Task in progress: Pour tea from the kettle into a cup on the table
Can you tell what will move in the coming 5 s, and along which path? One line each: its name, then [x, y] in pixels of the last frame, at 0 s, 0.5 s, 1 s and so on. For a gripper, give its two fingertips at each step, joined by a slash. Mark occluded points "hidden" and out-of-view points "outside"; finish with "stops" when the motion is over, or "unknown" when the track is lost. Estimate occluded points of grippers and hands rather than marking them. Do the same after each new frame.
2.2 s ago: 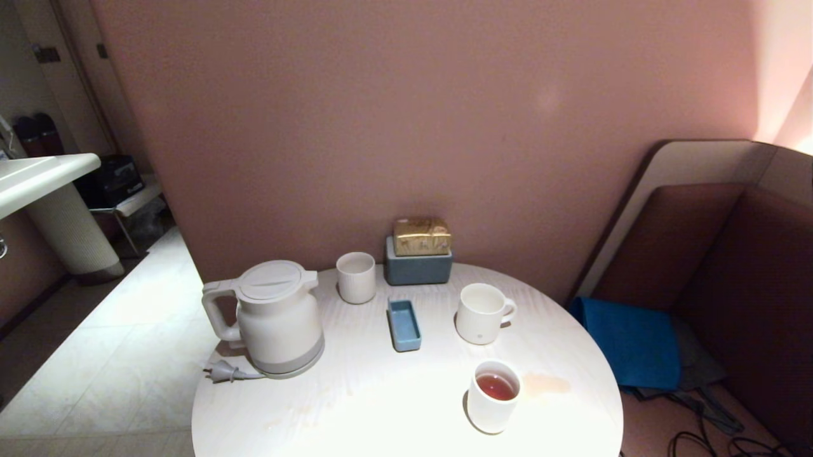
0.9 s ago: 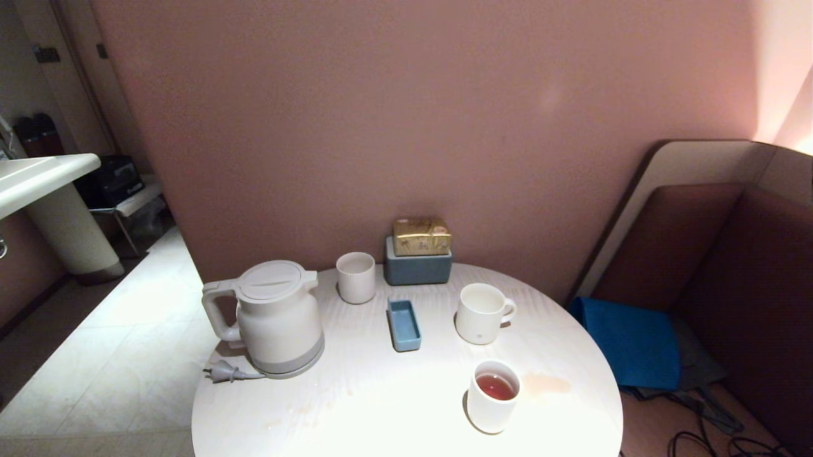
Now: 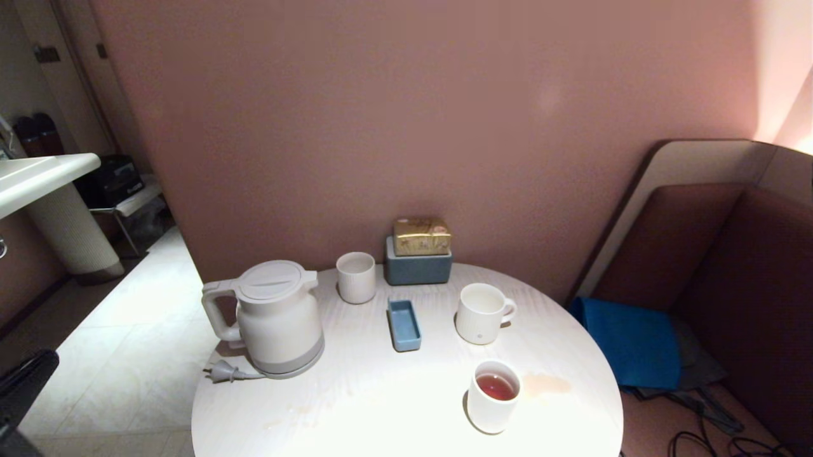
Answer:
robot's left gripper: [43, 341]/[47, 341] [108, 315]/[111, 315] [156, 322]/[159, 322] [191, 324]/[194, 324] [190, 327]/[193, 328] [184, 318]/[186, 318] [190, 319]/[193, 319] [220, 281]/[222, 281] [218, 264]/[220, 264] [200, 289]/[203, 289] [196, 308]/[199, 308]

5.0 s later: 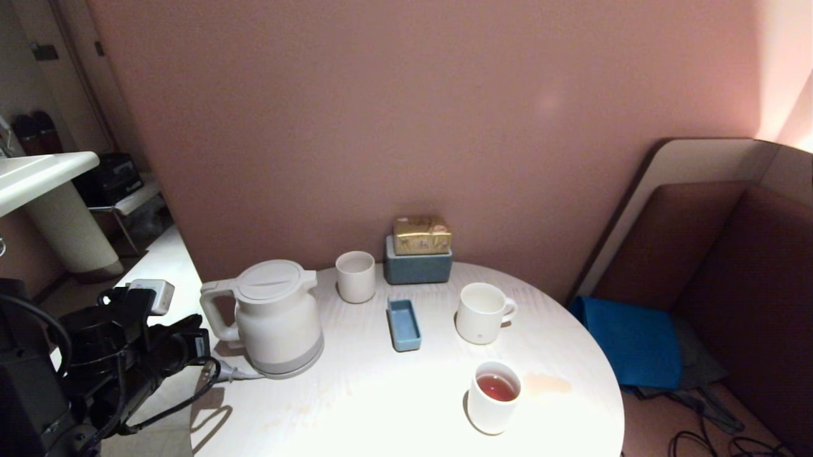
robot's left gripper: [196, 308]/[199, 308] [198, 308]/[201, 308] [194, 307]/[196, 307] [198, 308]/[201, 308] [200, 316]/[207, 316] [184, 314]/[226, 314] [181, 313]/[235, 312] [172, 302]/[231, 300] [171, 293]/[230, 291] [176, 283]/[234, 281] [177, 278]/[235, 276]

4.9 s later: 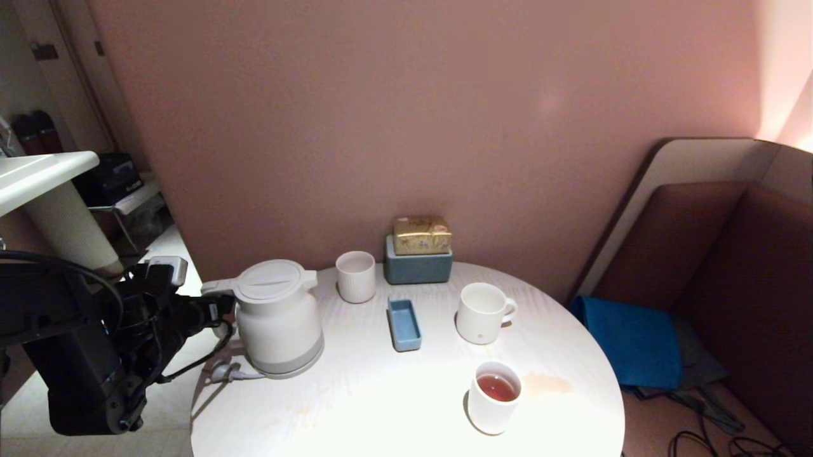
white electric kettle: [273, 317] [273, 316] [267, 312] [267, 312] [267, 312] [267, 312] [267, 312] [269, 313] [279, 312] [282, 309] [279, 297]
robot's left gripper: [177, 279]/[235, 278] [184, 276]/[230, 275] [202, 276]/[212, 276] [202, 276]/[212, 276] [204, 277]/[214, 276] [204, 277]/[214, 277] [204, 277]/[214, 277] [206, 279]/[216, 279] [224, 273]/[234, 273] [223, 263]/[233, 263] [215, 247]/[226, 247]

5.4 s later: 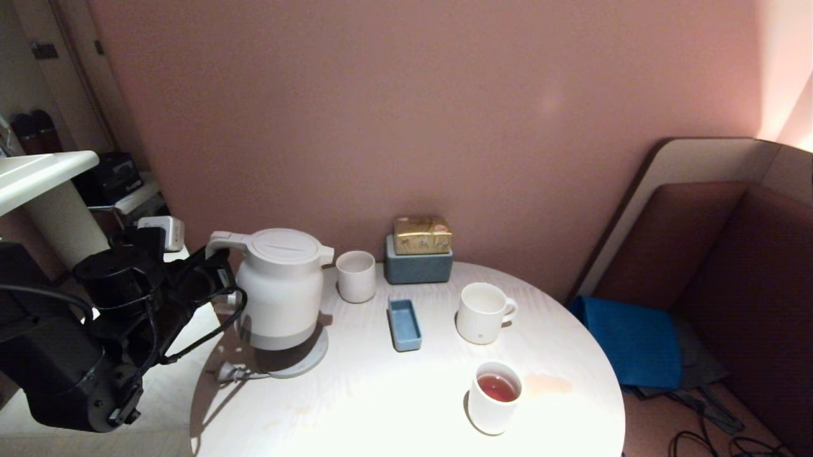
white electric kettle: [276, 288] [289, 287] [317, 292] [342, 297] [366, 300] [385, 306] [394, 311] [401, 319] [406, 325] [411, 331] [410, 321]
robot's left gripper: [214, 237]/[225, 236] [227, 230]/[238, 230] [258, 230]/[269, 231] [290, 236]/[301, 238] [311, 231]/[322, 233] [333, 229]/[344, 232] [343, 232]/[354, 236] [358, 243]/[369, 248] [373, 252]/[384, 257] [378, 249]/[388, 255] [385, 237]/[395, 244]

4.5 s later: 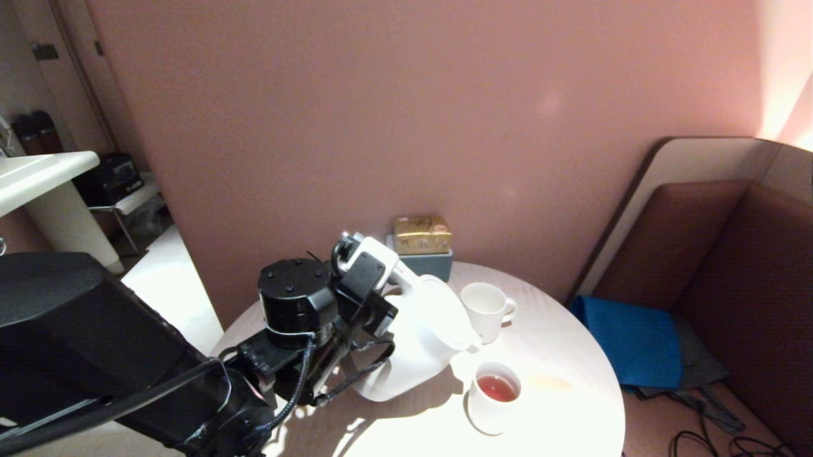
white electric kettle: [410, 333] [411, 321] [419, 322] [423, 323] [431, 320] stops
robot's left gripper: [378, 250]/[389, 257] [385, 236]/[395, 243] [390, 236]/[401, 243] [399, 236]/[409, 244] [408, 230]/[418, 239] [415, 230]/[425, 239] [419, 228]/[427, 237] [420, 228]/[429, 238] [425, 230]/[433, 240] stops

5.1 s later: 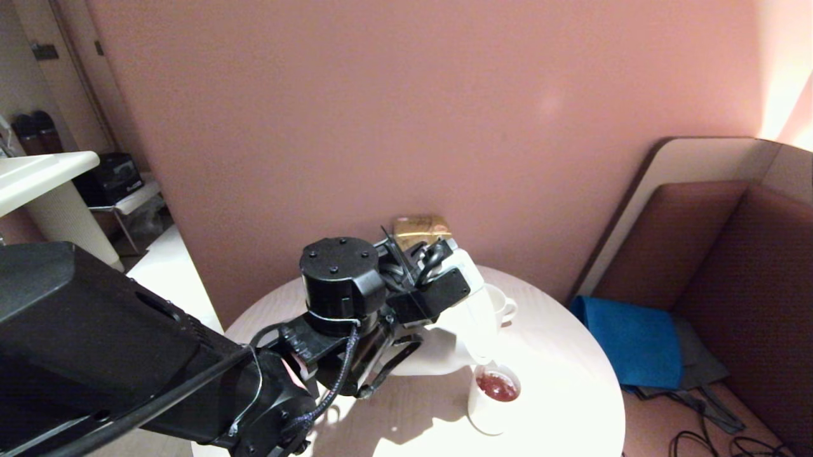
white electric kettle: [434, 317] [434, 316] [434, 316] [434, 315] [436, 314] [447, 305] [427, 298] [400, 280] [380, 275] [360, 277] [326, 282]
robot's left gripper: [428, 232]/[435, 242] [430, 231]/[437, 241] [430, 232]/[437, 242] [431, 232]/[437, 242] [432, 228]/[439, 238] [432, 221]/[440, 230] [394, 213]/[403, 221] [350, 207]/[361, 210] [324, 211]/[335, 213] [294, 222]/[304, 221] [253, 222]/[264, 221]

